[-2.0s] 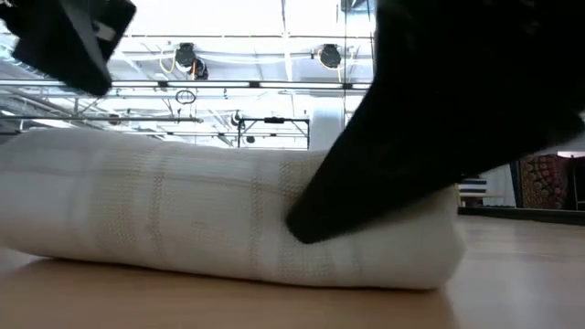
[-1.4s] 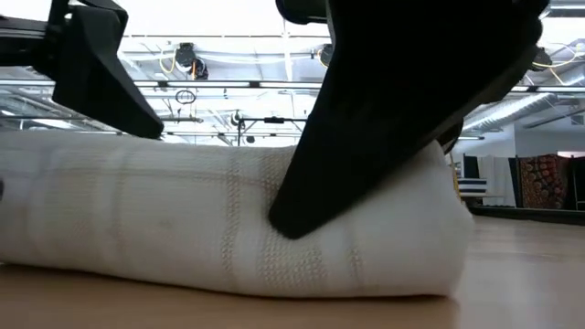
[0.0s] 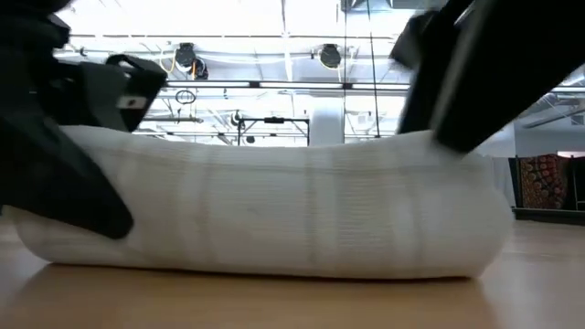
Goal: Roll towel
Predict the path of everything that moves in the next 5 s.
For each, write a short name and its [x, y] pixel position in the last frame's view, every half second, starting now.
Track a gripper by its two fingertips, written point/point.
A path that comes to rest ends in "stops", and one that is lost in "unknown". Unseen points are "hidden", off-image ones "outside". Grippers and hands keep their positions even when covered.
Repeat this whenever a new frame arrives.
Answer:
cream plaid towel: [258, 205] [276, 203] [281, 203] [273, 203] [257, 202] [222, 199] [187, 196] [189, 198] [190, 200] [192, 201] [196, 202]
robot's left gripper: [147, 224]/[127, 235] [177, 212]/[161, 213] [190, 232]/[181, 231] [172, 243]/[163, 240] [154, 239]/[123, 236] [112, 93]/[20, 52] [60, 105]/outside [68, 162]/outside [101, 139]/outside [131, 169]/[23, 253] [108, 167]/[47, 206]
robot's right gripper: [453, 158]/[409, 167] [511, 148]/[432, 111] [413, 232]/[380, 170] [391, 260]/[356, 197] [357, 256]/[346, 237] [341, 270]/[333, 256] [312, 273]/[312, 267] [316, 277]/[322, 275] [308, 272]/[317, 274] stops

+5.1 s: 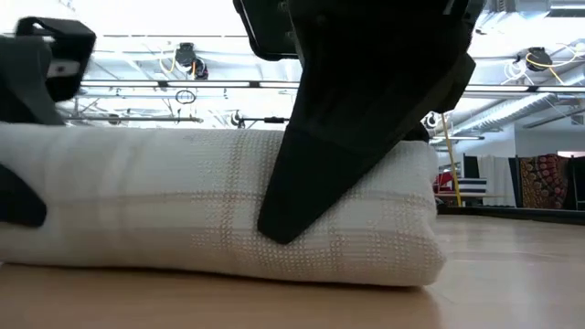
cream plaid towel: [197, 202] [238, 199] [273, 198] [284, 199] [280, 200] [262, 203] [234, 205] [216, 200] stops
robot's left gripper: [100, 186]/[54, 214] [115, 215]/[87, 223] [156, 213]/[135, 211] [164, 224]/[148, 217] [160, 227]/[143, 221] [135, 232]/[113, 224] [113, 214]/[47, 195] [149, 62]/[69, 20] [143, 150]/[35, 198] [152, 159]/[76, 208] [137, 209]/[124, 214]
robot's right gripper: [311, 274]/[319, 276] [377, 136]/[357, 155] [444, 120]/[393, 115] [443, 186]/[398, 142] [426, 216]/[383, 177] [380, 224]/[365, 194] [352, 255]/[350, 248] [326, 226]/[328, 233] [305, 221]/[311, 228] [304, 220]/[310, 227] [313, 203]/[320, 215]

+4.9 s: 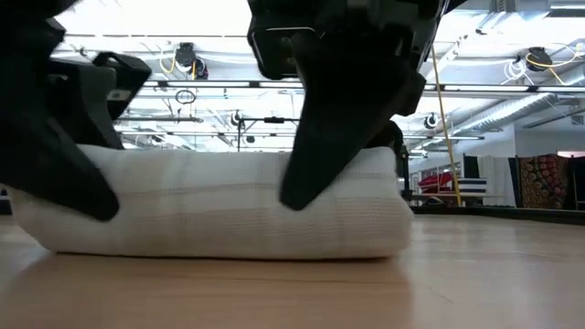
cream plaid towel: [210, 202] [231, 201] [231, 200] [227, 198] [221, 199] [203, 198] [205, 196] [205, 196] [202, 198] [205, 199] [219, 197]
robot's left gripper: [137, 202]/[121, 211] [152, 208]/[133, 210] [134, 213]/[110, 204] [152, 196]/[134, 180] [152, 200]/[134, 186] [104, 173]/[49, 149] [103, 86]/[39, 66] [100, 136]/[16, 155] [143, 156]/[48, 209] [153, 187]/[111, 218] [133, 195]/[113, 199]
robot's right gripper: [305, 217]/[311, 225] [360, 115]/[352, 126] [371, 154]/[352, 135] [341, 186]/[323, 157] [317, 217]/[313, 211] [310, 221]/[309, 222] [308, 224]/[309, 227] [299, 219]/[300, 225] [289, 223]/[291, 229] [288, 222]/[291, 229] [315, 148]/[309, 166]

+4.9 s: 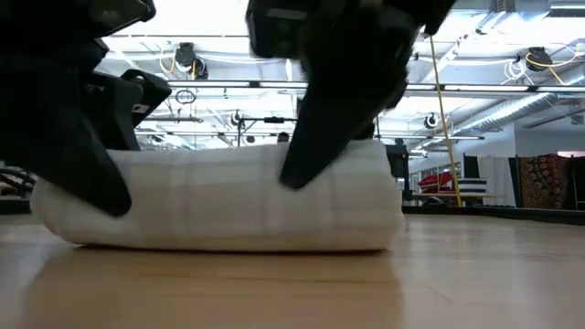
cream plaid towel: [217, 197] [226, 195] [242, 193] [278, 190] [284, 192] [287, 193] [282, 193] [290, 195] [291, 195] stops
robot's left gripper: [136, 205]/[120, 211] [143, 194]/[124, 190] [168, 193]/[154, 183] [213, 187]/[207, 171] [220, 192]/[217, 176] [221, 191]/[218, 175] [216, 199]/[214, 184] [235, 201]/[231, 182] [257, 108]/[249, 81] [234, 132]/[201, 132] [228, 152]/[200, 180]
robot's right gripper: [298, 182]/[297, 194] [376, 88]/[352, 105] [394, 161]/[367, 139] [506, 96]/[444, 104] [430, 134]/[389, 132] [388, 167]/[361, 147] [366, 176]/[343, 172] [358, 188]/[353, 189] [361, 195]/[357, 198] [362, 201]/[359, 204] [364, 212]/[363, 216]

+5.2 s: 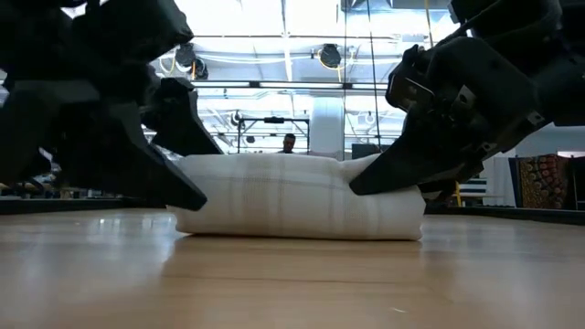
cream plaid towel: [296, 196] [295, 196] [301, 196] [313, 196] [323, 198] stops
robot's left gripper: [227, 166]/[201, 203] [228, 178]/[216, 203] [229, 201]/[225, 206] [230, 217]/[226, 216] [226, 225]/[223, 216] [225, 222]/[223, 210] [224, 221]/[222, 210] [241, 217]/[237, 198] [250, 150]/[235, 110] [248, 120]/[223, 101] [251, 143]/[221, 156]
robot's right gripper: [364, 212]/[364, 217] [364, 216]/[364, 222] [377, 192]/[369, 205] [422, 152]/[387, 144] [434, 187]/[391, 162] [417, 189]/[380, 166] [407, 194]/[384, 183] [408, 198]/[391, 192] [411, 205]/[397, 202] [411, 213]/[399, 212] [401, 216]/[393, 219]

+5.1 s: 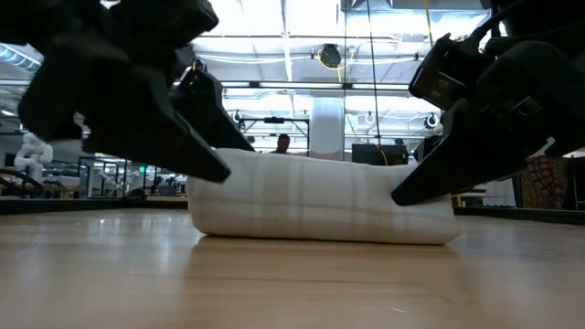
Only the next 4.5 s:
cream plaid towel: [322, 197] [325, 198] [329, 198] [335, 198] [338, 198] [334, 200] [327, 201] [317, 197] [309, 195] [303, 195]
robot's left gripper: [250, 152]/[222, 173] [254, 170]/[238, 194] [256, 194]/[250, 199] [256, 206]/[253, 204] [256, 211]/[254, 204] [247, 213]/[246, 202] [247, 213]/[246, 202] [241, 200]/[233, 165] [251, 117]/[241, 91] [234, 147]/[209, 155]
robot's right gripper: [401, 216]/[393, 219] [404, 219]/[395, 223] [412, 205]/[395, 205] [455, 164]/[416, 153] [447, 181]/[410, 157] [420, 213]/[389, 179] [398, 216]/[379, 195] [386, 216]/[377, 209] [375, 218]/[369, 218] [368, 218]/[366, 226]

